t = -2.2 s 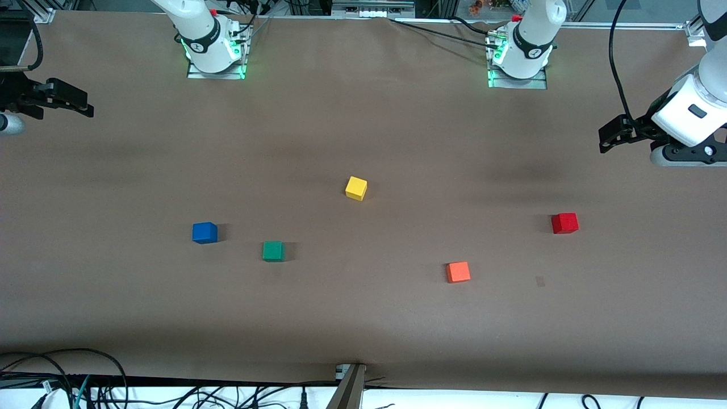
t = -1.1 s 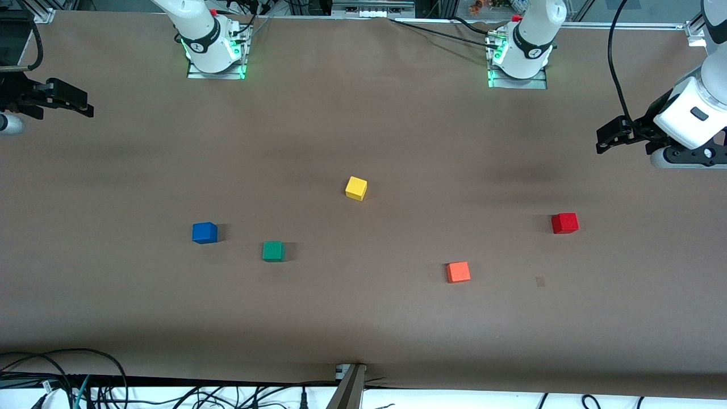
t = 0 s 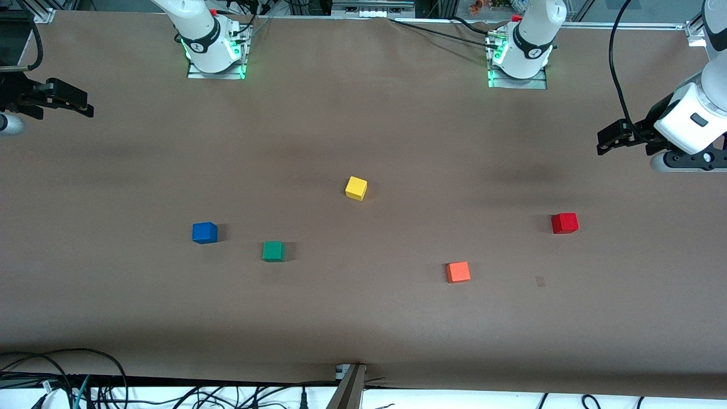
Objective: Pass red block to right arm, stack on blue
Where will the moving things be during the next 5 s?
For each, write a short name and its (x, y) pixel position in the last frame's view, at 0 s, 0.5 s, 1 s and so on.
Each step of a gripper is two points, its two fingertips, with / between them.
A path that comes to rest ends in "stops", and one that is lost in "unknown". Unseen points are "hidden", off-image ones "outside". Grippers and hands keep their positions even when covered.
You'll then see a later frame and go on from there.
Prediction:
red block: (565, 223) (565, 223) (565, 223) (565, 223) (565, 223) (566, 224) (570, 227) (565, 234) (539, 244) (477, 235) (419, 213)
robot's left gripper: (599, 150)/(644, 151) (602, 161)/(645, 160) (593, 213)/(630, 213) (565, 225)/(596, 227) (557, 225)/(587, 226) (554, 224)/(582, 225) (556, 226)/(573, 226) (570, 236)/(588, 239) (525, 241)/(541, 251) (469, 227)/(478, 245) (415, 201)/(417, 224)
robot's right gripper: (45, 115)/(90, 113) (45, 115)/(90, 113) (44, 115)/(90, 113) (45, 115)/(90, 114) (47, 125)/(92, 123) (53, 130)/(97, 128) (64, 138)/(107, 136) (69, 140)/(111, 138) (110, 150)/(147, 143) (187, 164)/(207, 156) (249, 185)/(251, 185)

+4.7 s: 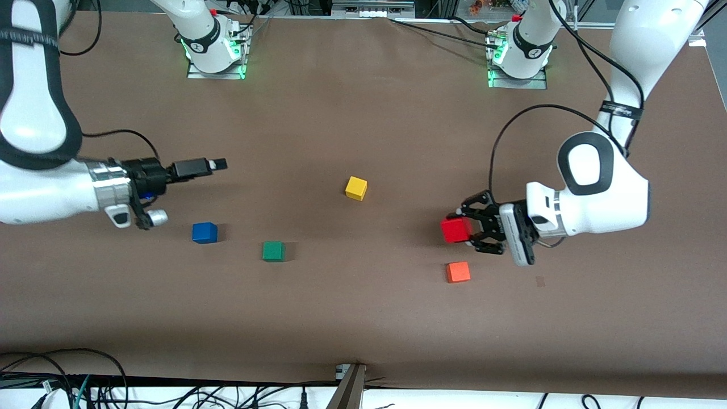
red block: (456, 229) (397, 204) (356, 191) (332, 187) (327, 189) (326, 190) (324, 190) (314, 194) (252, 209) (211, 220) (203, 224)
robot's left gripper: (446, 217)/(453, 237) (390, 191)/(391, 214) (341, 174)/(341, 198) (325, 174)/(326, 198) (323, 177)/(323, 200) (320, 178)/(321, 202) (319, 165)/(321, 204) (339, 181)/(343, 223) (380, 202)/(386, 244) (413, 209)/(422, 248) (440, 211)/(453, 244)
robot's right gripper: (214, 170)/(226, 164) (267, 191)/(267, 193) (309, 198)/(311, 200) (319, 199)/(321, 201) (323, 197)/(326, 199) (326, 198)/(328, 199) (327, 197)/(329, 199) (314, 202)/(317, 203) (249, 219)/(259, 217) (191, 237)/(208, 233) (179, 246)/(198, 243)

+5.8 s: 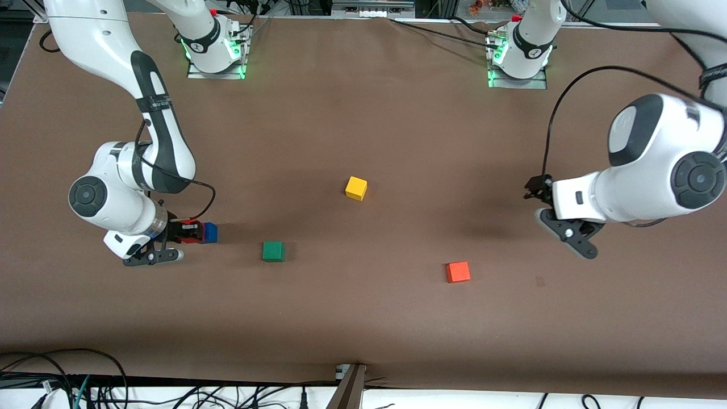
robot's left gripper: (529, 195)/(558, 220) (589, 179)/(632, 192) (591, 161)/(636, 170) (587, 163)/(632, 171) (602, 147)/(649, 155) stops
robot's right gripper: (181, 240)/(199, 238) (186, 236)/(204, 234) (185, 237)/(203, 235) (186, 237)/(204, 234) (186, 236)/(204, 234) (186, 237)/(204, 235) (186, 238)/(204, 235) (184, 238)/(205, 236) (173, 243)/(205, 239) (155, 228)/(189, 223) (121, 201)/(159, 196)

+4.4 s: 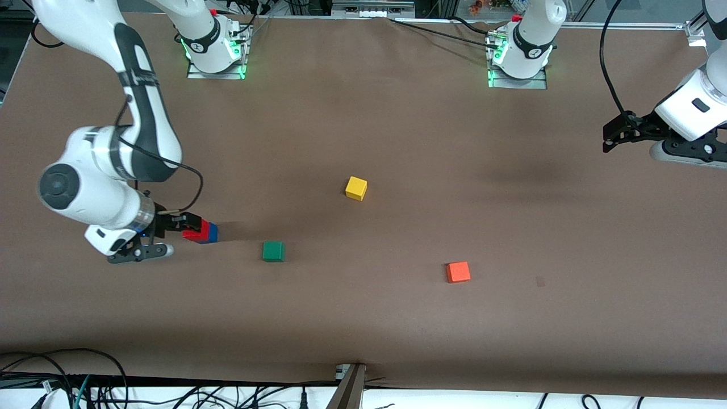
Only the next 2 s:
robot's right gripper: (163, 234)/(197, 229) (127, 207)/(164, 202) (85, 174)/(126, 169) (37, 130)/(84, 126) (44, 115)/(92, 109)

